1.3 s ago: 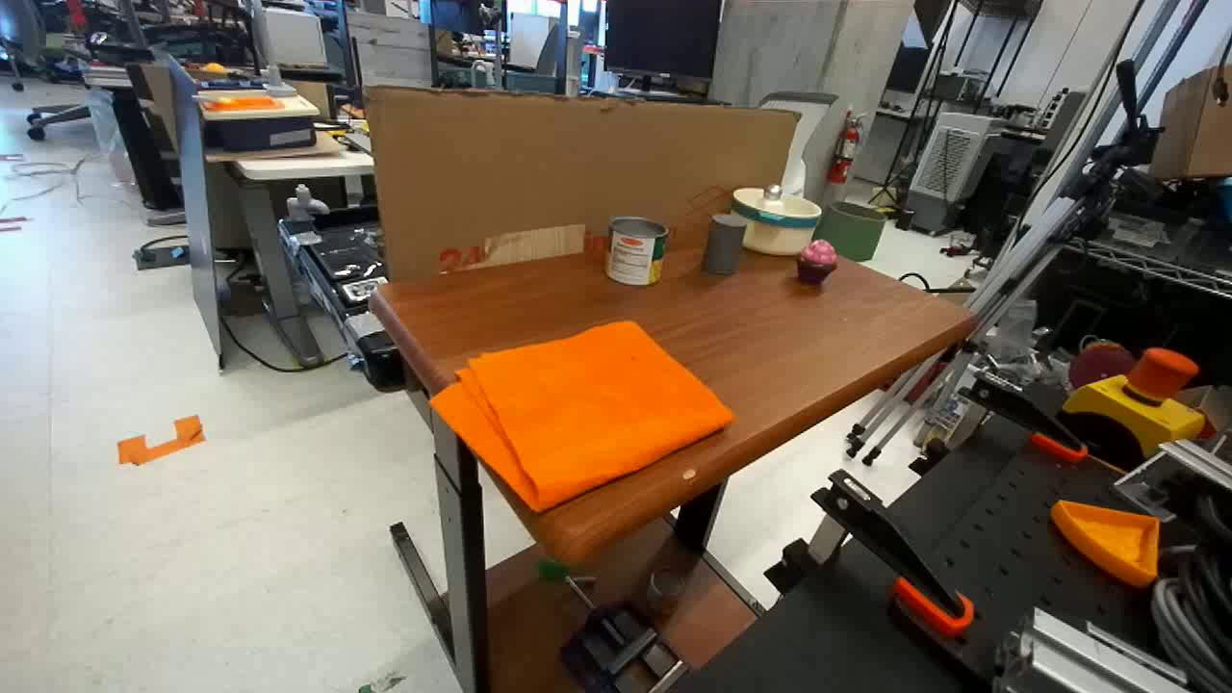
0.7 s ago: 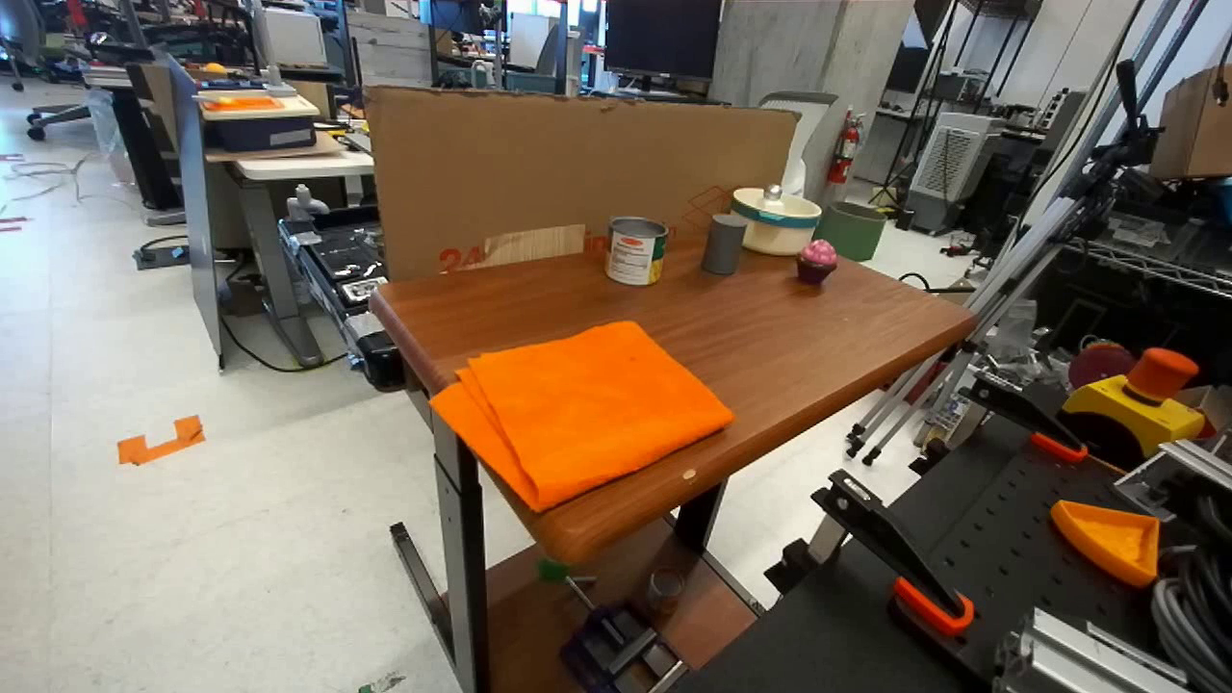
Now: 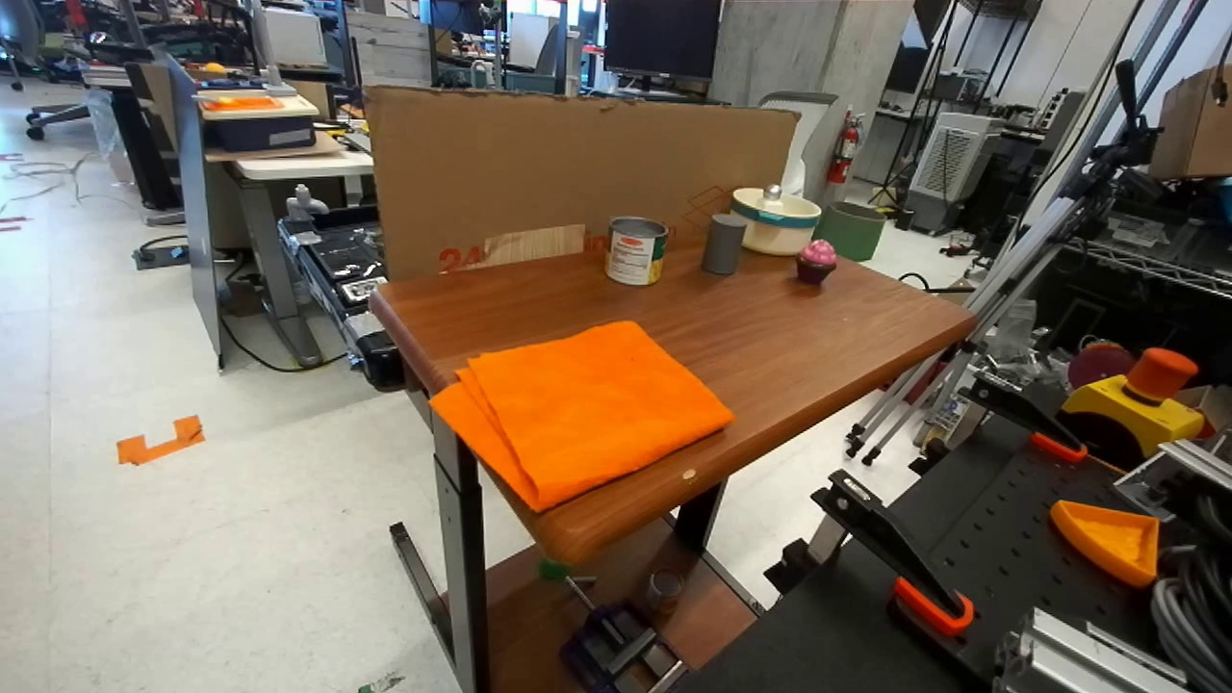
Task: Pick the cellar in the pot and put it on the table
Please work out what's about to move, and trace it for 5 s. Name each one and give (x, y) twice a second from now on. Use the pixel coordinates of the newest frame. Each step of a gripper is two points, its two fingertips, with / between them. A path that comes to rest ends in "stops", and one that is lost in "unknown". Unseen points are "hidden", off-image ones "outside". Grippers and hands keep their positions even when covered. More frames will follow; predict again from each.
white salt cellar: (770, 218) (770, 218) (770, 218) (770, 218) (770, 218) (770, 218) (770, 218) (770, 218) (779, 213) (809, 177) (825, 154)
gripper: outside outside (890, 10)/outside (862, 73)/(812, 67) (839, 120)/(791, 118) (825, 152)/(777, 151) (816, 175)/(768, 176) (801, 196)/(764, 197) (785, 200)/(770, 201) (832, 159)/(816, 161) (841, 107)/(828, 108)

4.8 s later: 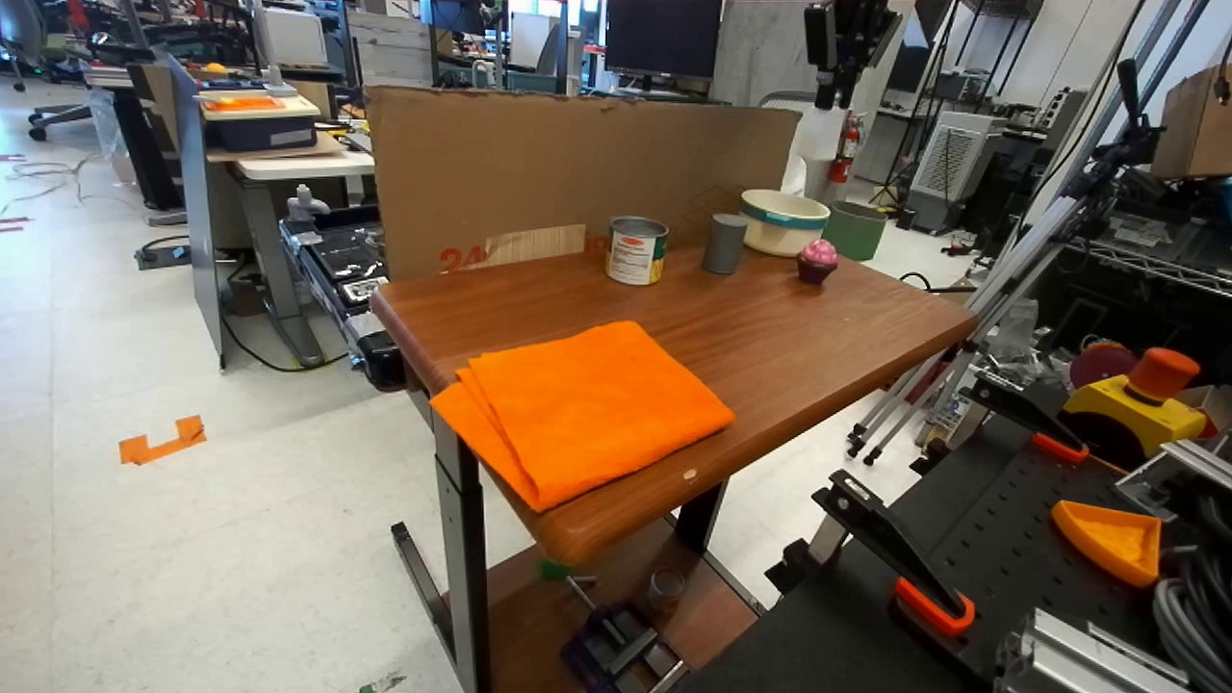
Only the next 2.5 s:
white salt cellar: (824, 131) (828, 189) (818, 241) (808, 293) (809, 321) (814, 323)
gripper: (839, 109)/(825, 110) (847, 158)/(836, 161) (823, 243)/(816, 251) (807, 265)/(800, 276) (840, 287)/(827, 307) (923, 236)/(889, 253)

